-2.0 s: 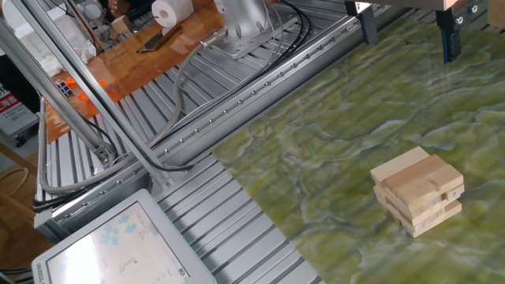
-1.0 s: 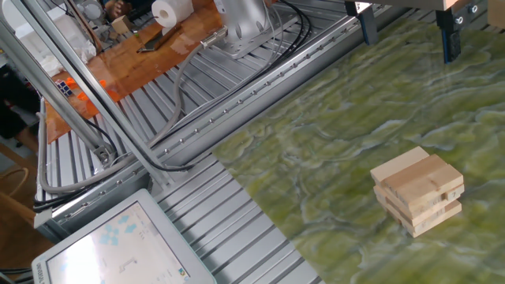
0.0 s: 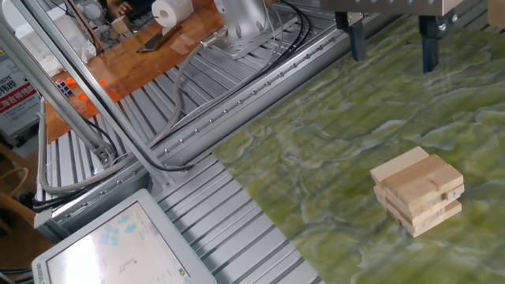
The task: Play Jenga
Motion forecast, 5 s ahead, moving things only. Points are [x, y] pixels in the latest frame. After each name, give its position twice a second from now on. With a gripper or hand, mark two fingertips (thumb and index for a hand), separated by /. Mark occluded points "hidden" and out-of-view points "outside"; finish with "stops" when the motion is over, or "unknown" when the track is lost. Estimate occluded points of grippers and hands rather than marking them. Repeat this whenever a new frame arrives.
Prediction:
robot gripper: [361, 59]/[428, 71] [370, 64]/[413, 72] [384, 66]/[402, 69] [394, 62]/[403, 63] [396, 59]/[406, 60] [397, 56]/[407, 57] [397, 55]/[407, 56] [399, 58]/[410, 58] [400, 63]/[411, 64] stops

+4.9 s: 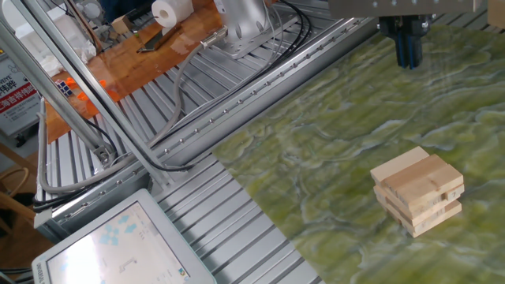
robot gripper: [403, 66]/[414, 67] [393, 68]/[404, 70] [378, 73]/[389, 75] [361, 81]/[371, 82] [343, 83]/[353, 84] [336, 91]/[346, 89] [338, 105]/[349, 103] [338, 105]/[348, 103] [334, 101]/[345, 99] [330, 101]/[340, 98] [325, 105]/[336, 103]
human hand: outside outside outside outside outside outside outside outside [109, 6]/[118, 12] [146, 7]/[155, 13] [152, 8]/[160, 12]

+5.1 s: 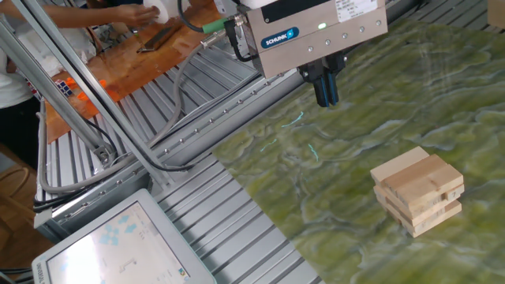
white toilet paper roll: [165, 6] [163, 14] [158, 20] [151, 25] [150, 28] [150, 27] [152, 25] [150, 25] [140, 25] stops
robot gripper: [324, 106]/[335, 104] [327, 106]/[337, 104] [328, 106]/[339, 104] [337, 97]/[347, 95] [329, 92]/[339, 89] [323, 92]/[332, 89] [315, 89]/[324, 86] [306, 91]/[315, 89] [305, 101]/[315, 100] [304, 138]/[313, 136] [322, 181]/[331, 179]
human hand: [151, 8]/[159, 12] [149, 17]/[155, 21] [137, 23]/[144, 28] [131, 29]/[138, 33] [115, 23]/[127, 36] [79, 25]/[86, 33] [141, 41]/[149, 47] [130, 38]/[138, 44] [121, 33]/[127, 41] outside outside

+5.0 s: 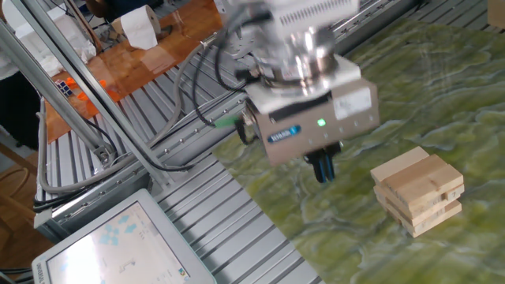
robot gripper: [322, 181]/[331, 179] [328, 185]/[337, 182] [331, 177]/[339, 175] [335, 171]/[343, 168] [338, 167]/[346, 164] [339, 160]/[348, 157] [329, 163]/[338, 160] [326, 163]/[335, 161] [335, 166]/[343, 164] [344, 170]/[352, 166] [353, 173]/[361, 169]

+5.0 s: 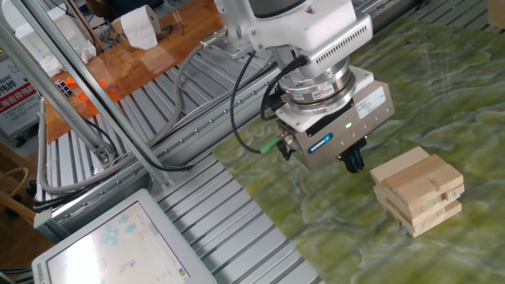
robot gripper: [353, 173]/[361, 169] [361, 163]/[369, 159] [362, 166]/[386, 148] [365, 168]/[389, 150] [367, 176]/[390, 158] [373, 171]/[397, 153] [376, 166]/[400, 147] [379, 167]/[404, 150] [381, 168]/[406, 151] [377, 173]/[412, 149] [382, 174]/[419, 149]

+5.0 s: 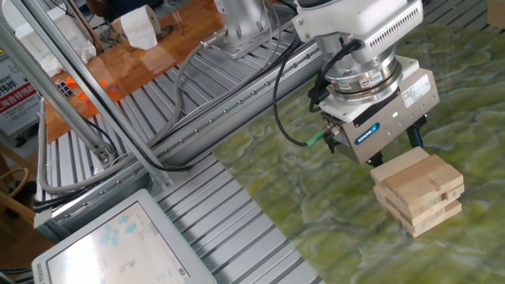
robot gripper: [382, 174]/[419, 149] [382, 176]/[420, 151] [384, 178]/[416, 156] [386, 179]/[412, 159] [387, 178]/[410, 161] [389, 176]/[408, 163] [390, 176]/[407, 163] [389, 175]/[406, 163] [391, 175]/[408, 163] [395, 176]/[413, 163] [397, 175]/[415, 162]

